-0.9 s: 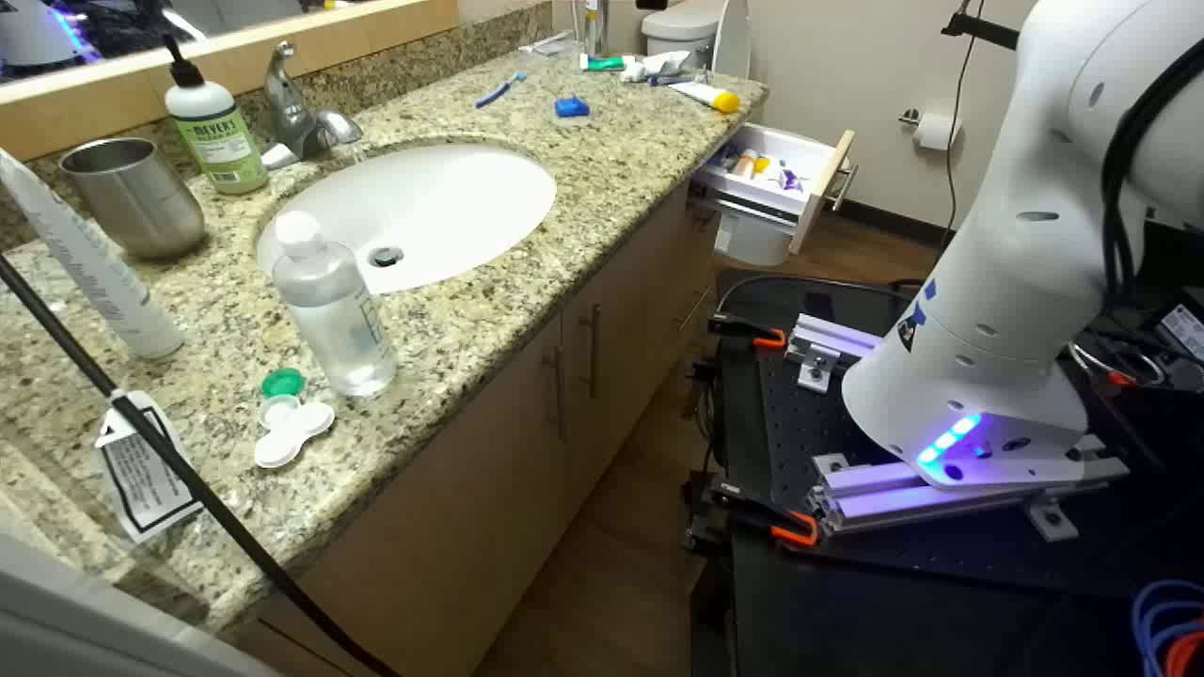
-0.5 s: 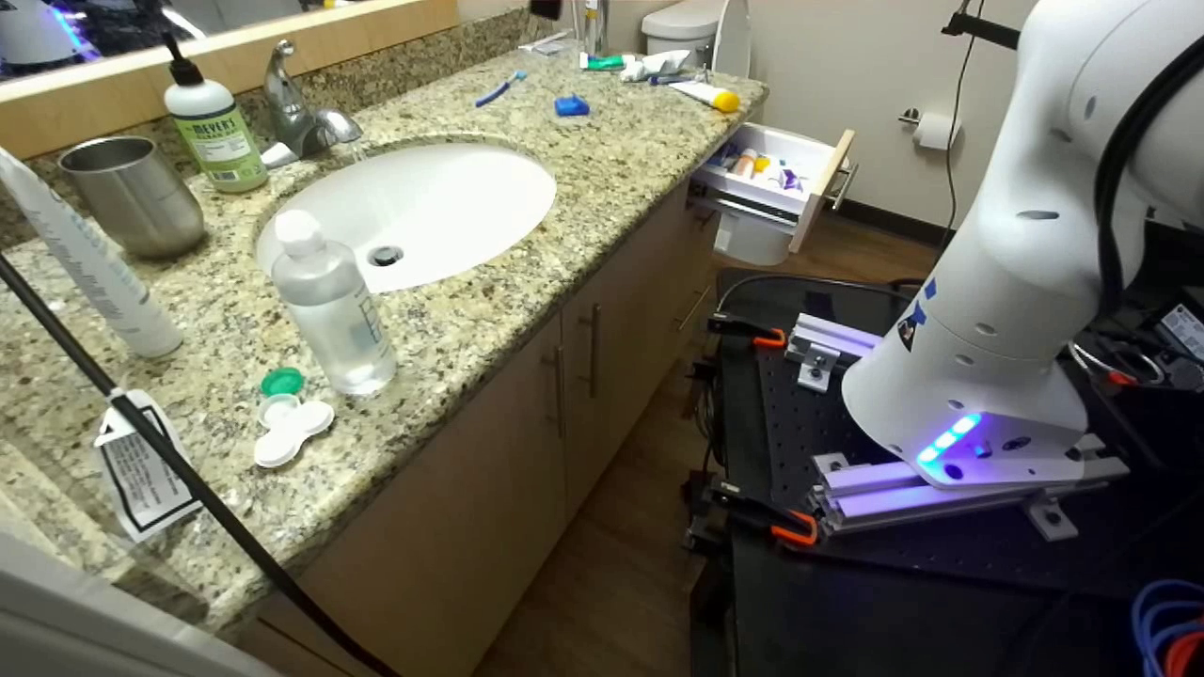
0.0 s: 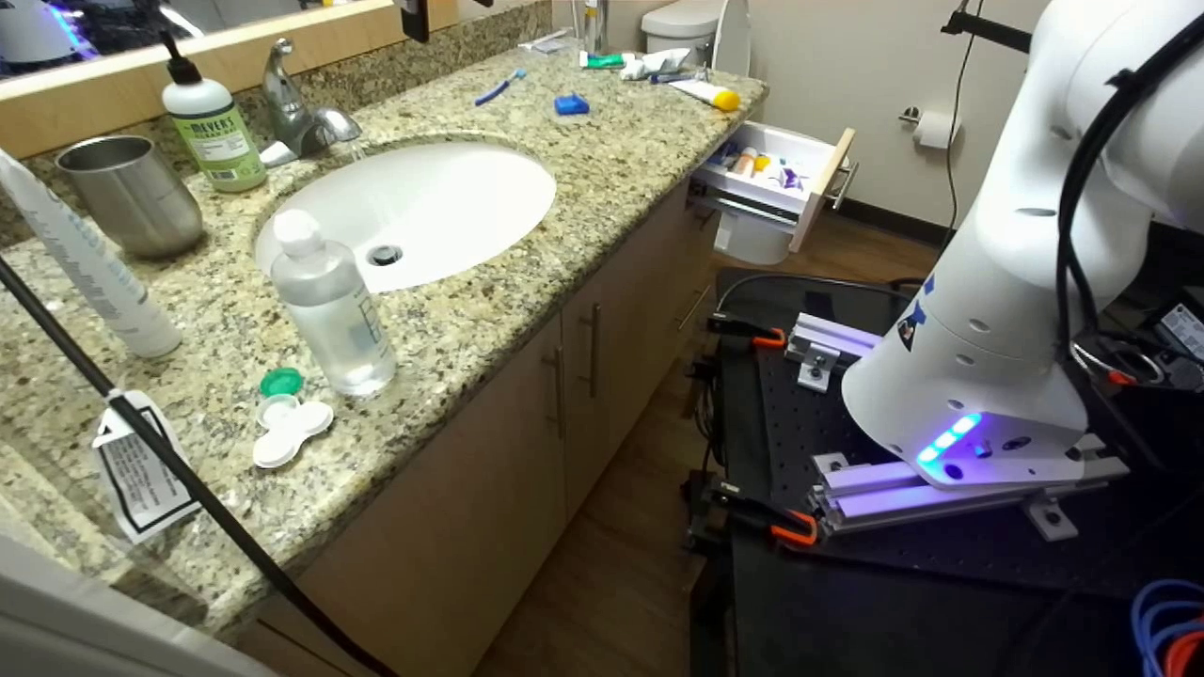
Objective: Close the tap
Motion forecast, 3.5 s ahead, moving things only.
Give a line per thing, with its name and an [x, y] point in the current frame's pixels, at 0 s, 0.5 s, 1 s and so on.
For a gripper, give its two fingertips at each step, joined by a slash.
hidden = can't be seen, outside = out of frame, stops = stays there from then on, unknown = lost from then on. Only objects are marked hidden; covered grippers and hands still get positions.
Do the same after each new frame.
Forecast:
black robot gripper: [421, 41]/[487, 6] [377, 26]/[447, 0] outside outside outside [268, 21]/[343, 25] [285, 43]/[360, 47] [295, 56]/[371, 60]

